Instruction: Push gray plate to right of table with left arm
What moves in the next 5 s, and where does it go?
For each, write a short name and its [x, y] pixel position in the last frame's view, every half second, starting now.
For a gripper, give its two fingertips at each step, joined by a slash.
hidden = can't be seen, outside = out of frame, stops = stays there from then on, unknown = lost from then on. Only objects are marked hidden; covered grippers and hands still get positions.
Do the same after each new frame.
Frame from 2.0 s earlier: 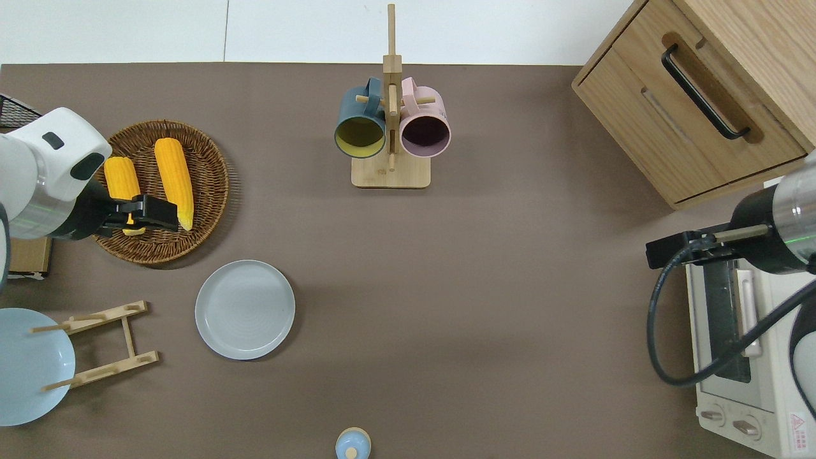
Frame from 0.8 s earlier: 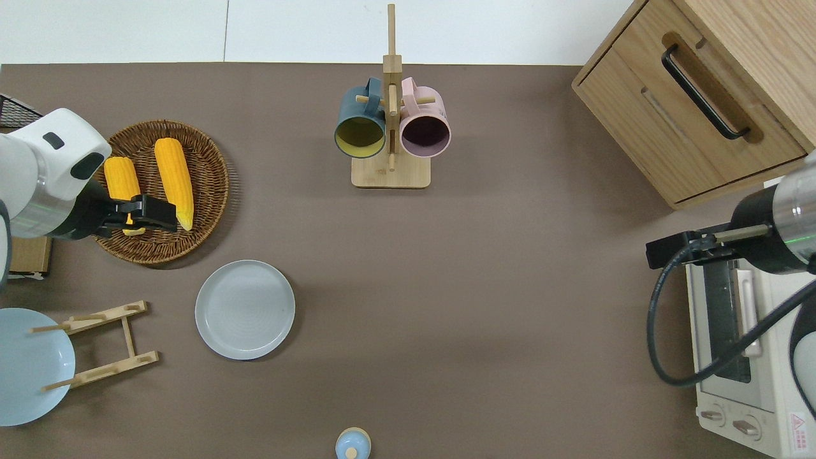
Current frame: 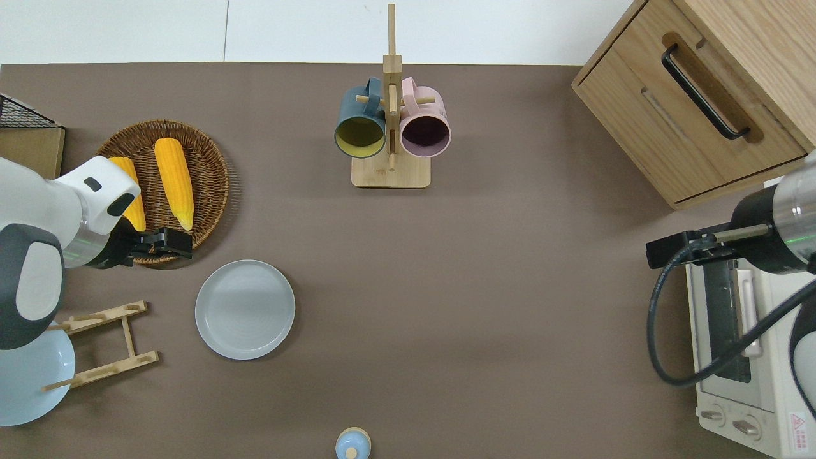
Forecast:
gray plate: [245, 310] [245, 310] [245, 310] [245, 310] [245, 310] [245, 310] [245, 310] [247, 309] [268, 309] [299, 310] [331, 311]
robot's left gripper: [188, 254]/[134, 261] [196, 276]/[143, 281] [206, 289]/[157, 293] [210, 298]/[163, 304] [218, 308]/[174, 313] [215, 310]/[183, 314] [207, 314]/[203, 314] [207, 313]/[205, 313] [221, 312]/[219, 313] [258, 316]/[256, 317] [290, 323]/[288, 324]

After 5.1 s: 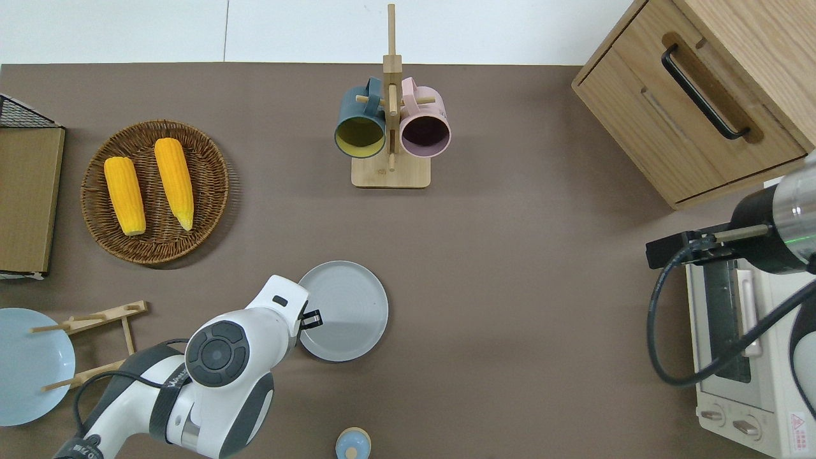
gray plate: [339, 311] [361, 307] [375, 307] [398, 308] [420, 308] [436, 305] [452, 303] [467, 302] [481, 301] [495, 301] [495, 301]
robot's left gripper: [295, 324]/[293, 324] [315, 322]/[313, 323] [332, 323]/[330, 323] [354, 326]/[353, 326] [378, 328]/[376, 329] [402, 327]/[401, 328] [426, 326]/[424, 328] [449, 328]/[448, 329] [458, 326]/[453, 330] [468, 319]/[443, 337] [473, 314]/[437, 340]

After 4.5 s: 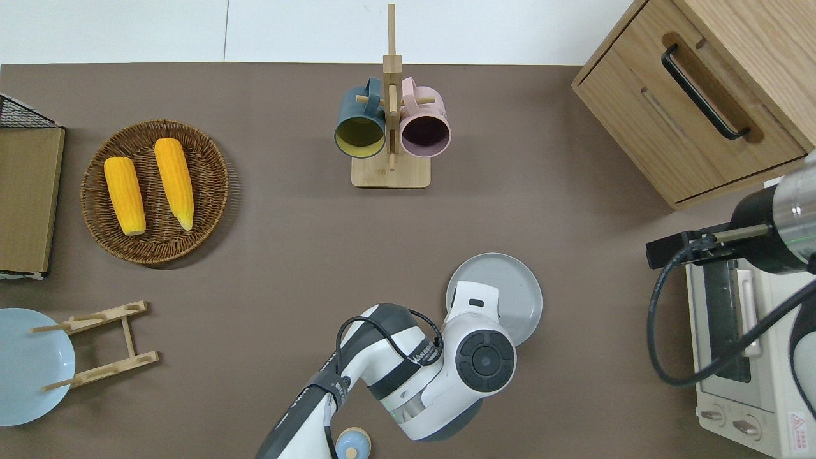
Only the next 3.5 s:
robot's left gripper: [468, 319]/[443, 337] [473, 314]/[438, 339] [471, 308]/[435, 335] [457, 294]/[416, 317] [377, 233]/[326, 253] [253, 204]/[191, 217] [180, 216]/[111, 227] [178, 239]/[113, 249]

